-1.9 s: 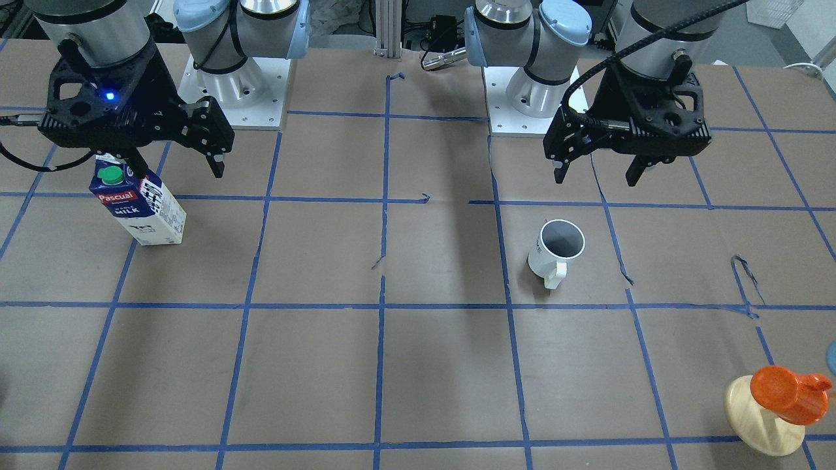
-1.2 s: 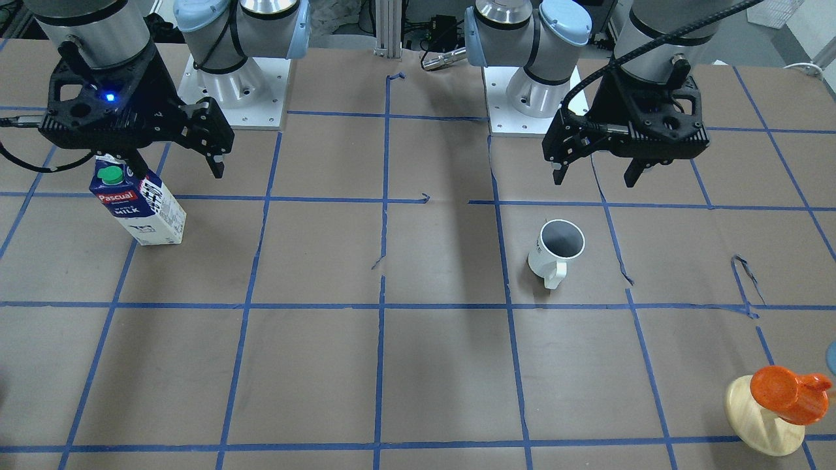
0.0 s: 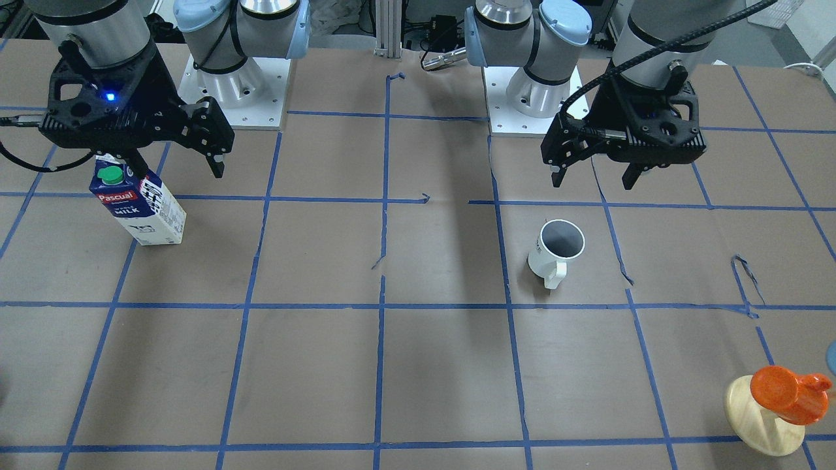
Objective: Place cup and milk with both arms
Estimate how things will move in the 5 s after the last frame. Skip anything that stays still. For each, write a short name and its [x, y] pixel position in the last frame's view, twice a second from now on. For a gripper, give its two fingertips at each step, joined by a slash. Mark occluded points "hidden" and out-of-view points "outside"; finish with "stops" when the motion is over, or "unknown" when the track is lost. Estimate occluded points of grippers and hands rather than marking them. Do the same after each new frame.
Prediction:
white mug: [556, 252] [556, 252] [556, 252] [556, 252] [556, 252] [556, 252] [545, 258] [530, 265] [470, 265] [410, 260] [399, 261]
robot's left gripper: [623, 181]/[558, 182] [623, 181]/[558, 181] [621, 183]/[556, 183] [594, 202]/[537, 202] [562, 224]/[515, 223] [556, 231]/[512, 232] [536, 235]/[524, 236] [526, 245]/[524, 245] [454, 252]/[452, 252] [389, 246]/[386, 247] [374, 252]/[370, 253]

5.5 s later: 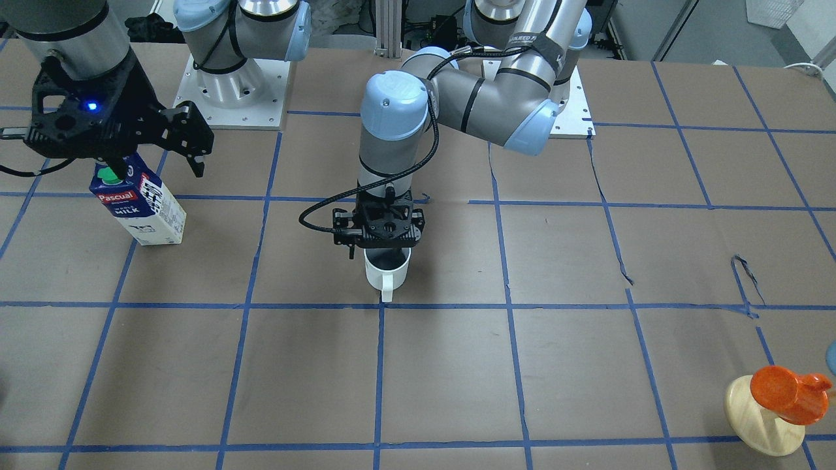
blue and white milk carton: [138, 202] [138, 202] [138, 202] [138, 203] [134, 205] [130, 208] [138, 212] [205, 226] [271, 239] [325, 249] [335, 248]
robot's left gripper: [400, 251]/[361, 253] [493, 243]/[442, 244] [582, 208]/[520, 206] [610, 182]/[546, 182] [627, 180]/[561, 179] stops
robot's right gripper: [198, 171]/[128, 173] [124, 174]/[55, 175] [102, 172]/[39, 175] [135, 168]/[83, 168] [143, 169]/[98, 168] [132, 173]/[109, 173] [126, 179]/[105, 178] [185, 218]/[162, 218] [291, 226]/[269, 226] [335, 216]/[314, 215] [343, 217]/[320, 216]

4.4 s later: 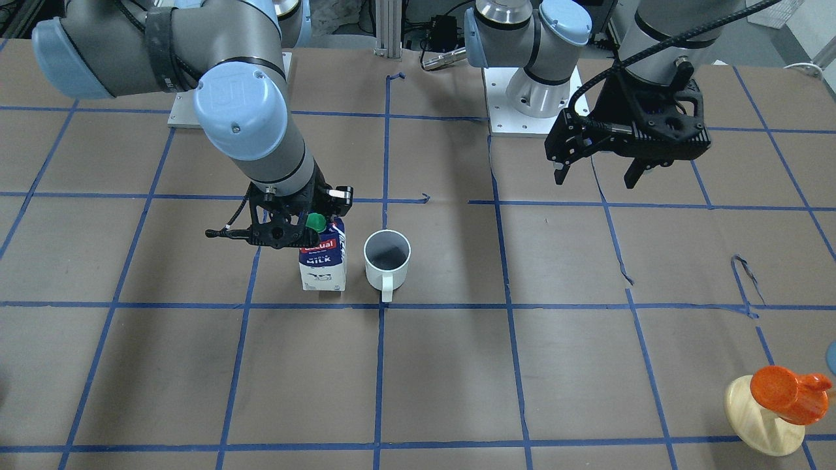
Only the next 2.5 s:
robot's right gripper: [329, 217]/[307, 216] [343, 217]/[322, 216] [344, 214]/[300, 213] [301, 177]/[237, 172] [244, 151]/[178, 147] [229, 151]/[158, 148]

